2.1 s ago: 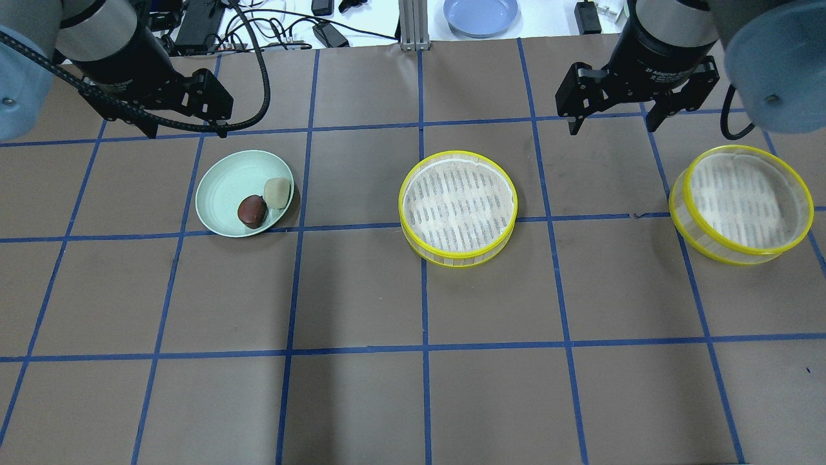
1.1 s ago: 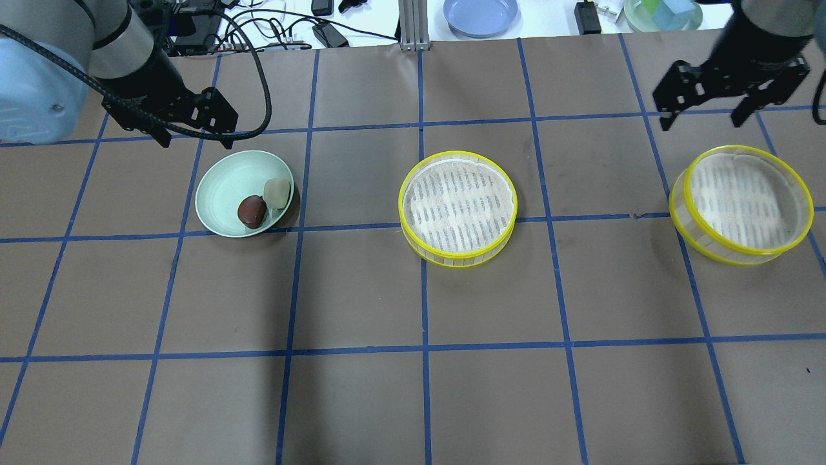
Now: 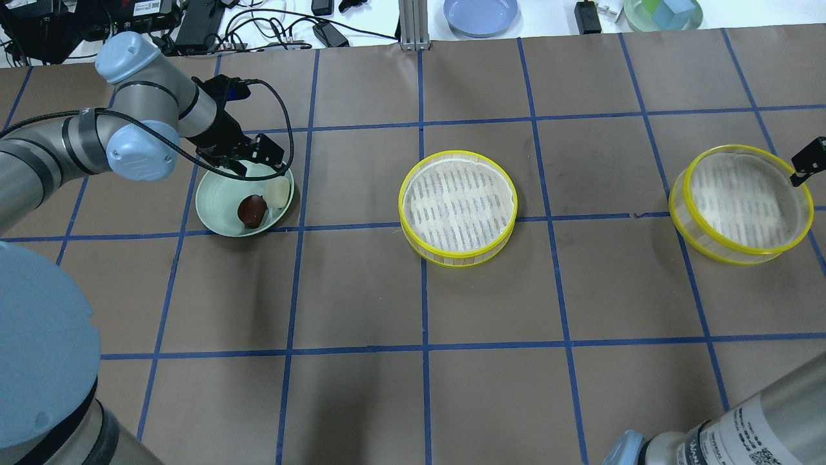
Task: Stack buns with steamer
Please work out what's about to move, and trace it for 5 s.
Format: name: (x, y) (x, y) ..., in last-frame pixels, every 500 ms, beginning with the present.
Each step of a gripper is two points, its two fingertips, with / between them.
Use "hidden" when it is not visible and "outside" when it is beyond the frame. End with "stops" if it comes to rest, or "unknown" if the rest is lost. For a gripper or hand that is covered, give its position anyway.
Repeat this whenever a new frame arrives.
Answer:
white bun: (276, 192) (276, 192) (274, 182) (288, 153) (354, 145) (402, 171) (429, 187) (427, 189) (427, 191) (430, 194) (432, 197)
yellow-rimmed steamer tray: (741, 204) (741, 204) (741, 204) (743, 203) (750, 200) (754, 193) (752, 183) (742, 170) (701, 161) (625, 156) (548, 151)
robot's left gripper: (245, 172)/(282, 171) (256, 188)/(289, 184) (270, 185)/(278, 183) (281, 144)/(285, 143) (357, 140)/(360, 139) (424, 175)/(426, 173) (421, 203)/(435, 196) (406, 205)/(446, 183) (398, 194)/(439, 172) (319, 150)/(364, 131) (219, 146)/(266, 140)
robot's right gripper: (796, 180)/outside (786, 194)/outside (785, 202)/(812, 202) (794, 203)/(800, 203) (805, 195)/(810, 195) (815, 185)/(820, 185) (812, 181)/(816, 181) (805, 170)/(810, 170) (790, 160)/(796, 161) (708, 142)/(714, 143) (594, 163)/(599, 164)

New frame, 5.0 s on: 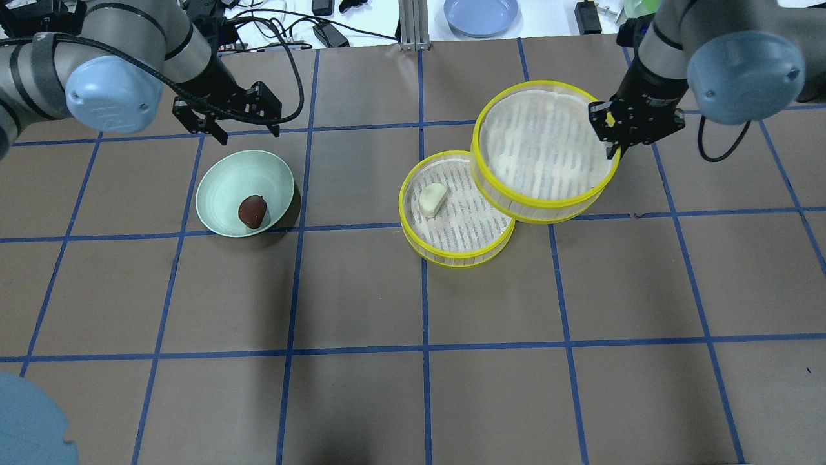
brown bun: (252, 211) (252, 211) (252, 211) (252, 209) (249, 193) (240, 156) (273, 135) (320, 132) (361, 136) (396, 147) (414, 155)
yellow-rimmed steamer tray: (545, 151) (497, 177) (463, 194) (459, 192) (457, 188) (454, 186) (453, 188) (453, 191) stops
robot's left gripper: (217, 147)/(264, 142) (211, 180)/(251, 186) (225, 199)/(260, 207) (242, 205)/(268, 210) (248, 191)/(252, 192) (241, 152)/(246, 152) (270, 129)/(274, 128) (309, 124)/(313, 123) (370, 136)/(374, 133) (407, 147)/(411, 144) (409, 152)/(413, 149)
robot's right gripper: (589, 165)/(594, 165) (537, 190)/(542, 190) (520, 197)/(524, 197) (516, 196)/(521, 196) (519, 194)/(524, 194) (514, 193)/(519, 193) (512, 193)/(517, 193) (512, 196)/(517, 197) (509, 198)/(520, 199) (503, 193)/(531, 195) (509, 183)/(543, 185)

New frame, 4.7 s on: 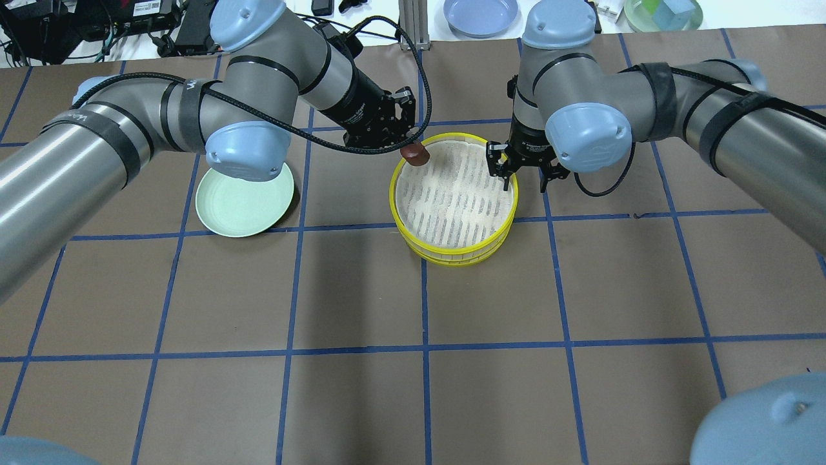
brown bun: (414, 152) (414, 158) (409, 154) (400, 136) (400, 134) (409, 144) (421, 163) (433, 183) stops
robot's left gripper: (409, 147)/(413, 145) (409, 158)/(413, 155) (402, 144)/(406, 141) (394, 133)/(398, 129) (394, 131)/(398, 127) (401, 140)/(405, 136) (423, 172)/(432, 166) (412, 189)/(446, 162) (376, 165)/(421, 137) (276, 139)/(332, 129) (200, 139)/(260, 135)
robot's right gripper: (506, 189)/(538, 191) (508, 179)/(544, 181) (505, 168)/(543, 171) (502, 167)/(543, 170) (501, 150)/(551, 154) (540, 129)/(598, 134) (587, 120)/(656, 123) stops

